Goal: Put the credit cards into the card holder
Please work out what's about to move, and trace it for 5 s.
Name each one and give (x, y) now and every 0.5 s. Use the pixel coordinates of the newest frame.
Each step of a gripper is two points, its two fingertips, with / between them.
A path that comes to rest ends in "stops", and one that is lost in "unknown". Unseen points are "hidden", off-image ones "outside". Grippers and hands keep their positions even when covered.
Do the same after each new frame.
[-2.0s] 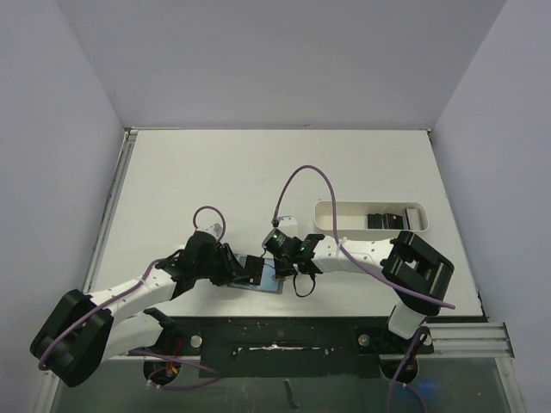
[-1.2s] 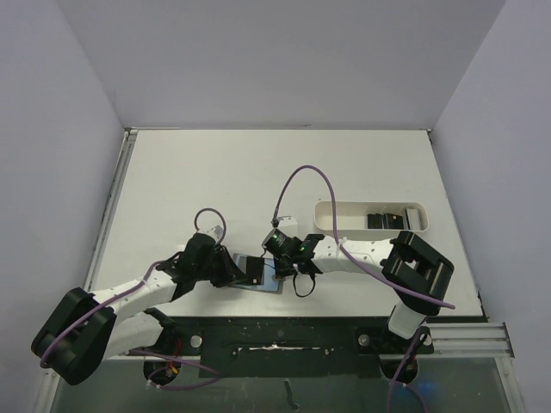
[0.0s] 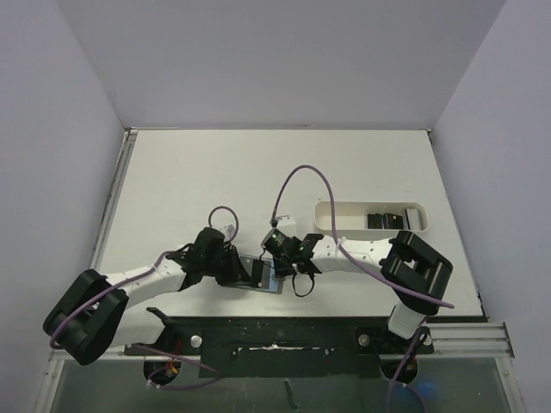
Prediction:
blue card holder: (257, 274) (257, 274) (257, 275) (258, 275) (261, 275) (263, 274) (263, 274) (263, 275) (263, 275) (264, 275) (269, 276)
black credit card: (260, 274) (263, 275) (268, 275) (271, 275) (273, 274) (275, 274) (275, 274) (275, 274) (276, 274) (278, 274) (281, 273)
robot's left gripper: (252, 282)/(252, 282) (247, 276)/(254, 274) (256, 273)/(260, 272) (262, 276)/(265, 275) (247, 265)/(256, 261) (242, 271)/(251, 265) (244, 270)/(252, 265) (250, 270)/(257, 264) (256, 265)/(262, 258) (263, 268)/(269, 262) (268, 267)/(274, 262)
robot's right gripper: (280, 269)/(281, 269) (282, 270)/(287, 269) (284, 270)/(286, 270) (285, 266)/(287, 266) (286, 262)/(290, 261) (280, 266)/(283, 266) (280, 267)/(283, 266) (280, 267)/(282, 266) (278, 266)/(279, 266) (282, 265)/(286, 265) (279, 266)/(282, 266)

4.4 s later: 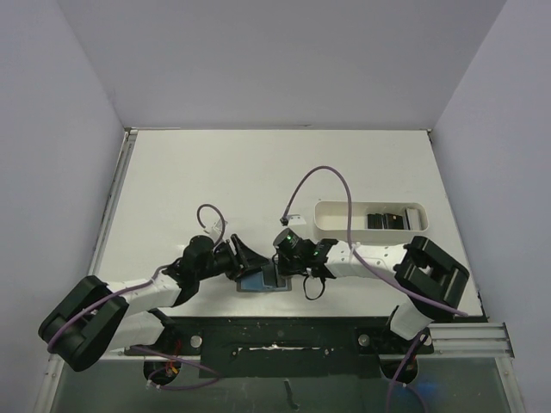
blue card holder: (263, 275) (268, 276) (272, 276) (274, 275) (276, 275) stops
black credit card: (277, 274) (281, 274) (284, 273) (286, 272) (289, 271) stops

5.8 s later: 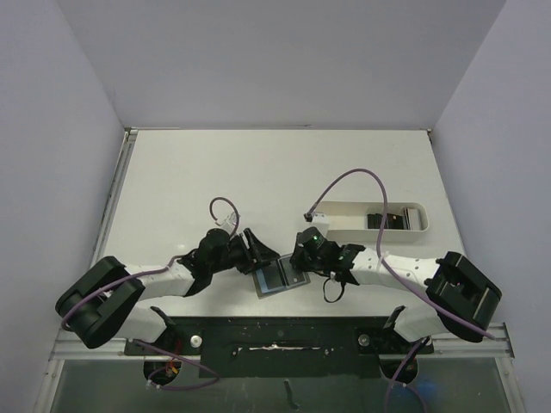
robot's left gripper: (272, 261)/(279, 256) (267, 259)/(274, 253) (263, 267)/(271, 261) (260, 268)/(268, 262) (258, 271)/(267, 265) (258, 272)/(266, 266) (264, 264)/(271, 258) (269, 262)/(276, 256) (277, 258)/(282, 254) stops
robot's right gripper: (292, 260)/(294, 260) (280, 267)/(282, 267) (279, 267)/(280, 267) (279, 267)/(280, 267) (279, 267)/(280, 267) (279, 267)/(280, 267) (279, 267)/(280, 267) (283, 265)/(287, 265) (291, 260)/(295, 260) (292, 259)/(298, 259) (283, 265)/(294, 264)

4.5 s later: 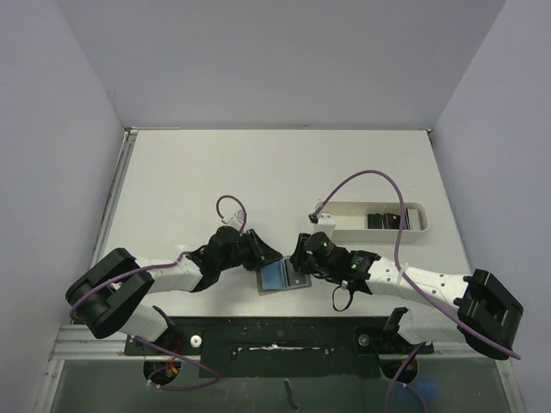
blue card holder: (283, 274) (283, 274) (285, 274) (286, 271) (284, 270) (283, 270) (283, 270) (283, 270) (282, 270) (277, 269) (272, 268)
robot's left gripper: (280, 257)/(282, 256) (281, 259)/(283, 257) (281, 259)/(284, 257) (278, 262)/(284, 258) (272, 262)/(278, 260) (267, 262)/(267, 262) (270, 262)/(270, 262) (269, 260)/(269, 260) (268, 260)/(268, 260) (262, 259)/(262, 259) (256, 260)/(256, 260)
robot's right gripper: (292, 259)/(298, 259) (283, 264)/(294, 264) (281, 266)/(291, 266) (293, 266)/(302, 266) (308, 268)/(317, 268) (332, 226)/(343, 227) (394, 220)/(408, 223) (407, 218)/(421, 219) (409, 219)/(416, 219) (412, 217)/(413, 217) (413, 213)/(413, 213)

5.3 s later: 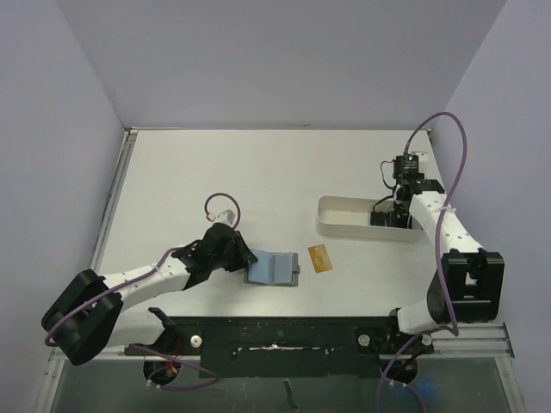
gold credit card: (320, 258) (320, 258) (320, 258) (320, 258) (318, 257) (313, 255) (310, 254) (310, 253) (311, 252) (309, 251) (306, 249)
silver credit card: hidden hidden hidden hidden (338, 262) (328, 257) (326, 256) (339, 254) (329, 254) (326, 253) (322, 252)
robot's left gripper: (254, 260)/(256, 259) (254, 252)/(262, 250) (277, 254)/(279, 254) (298, 244)/(298, 244) (303, 246)/(303, 246) (302, 247)/(302, 247) (302, 248)/(302, 248) (301, 246)/(301, 246) (303, 243)/(303, 243) (303, 242)/(303, 242) (300, 238)/(300, 238)
robot's right gripper: (410, 209)/(410, 209) (379, 206)/(379, 206) (339, 241)/(339, 241) (343, 251)/(343, 251) (342, 258)/(342, 258) (336, 254)/(336, 254) (332, 253)/(332, 253) (345, 249)/(345, 249) (335, 250)/(335, 250) (332, 249)/(332, 249) (326, 250)/(326, 250)

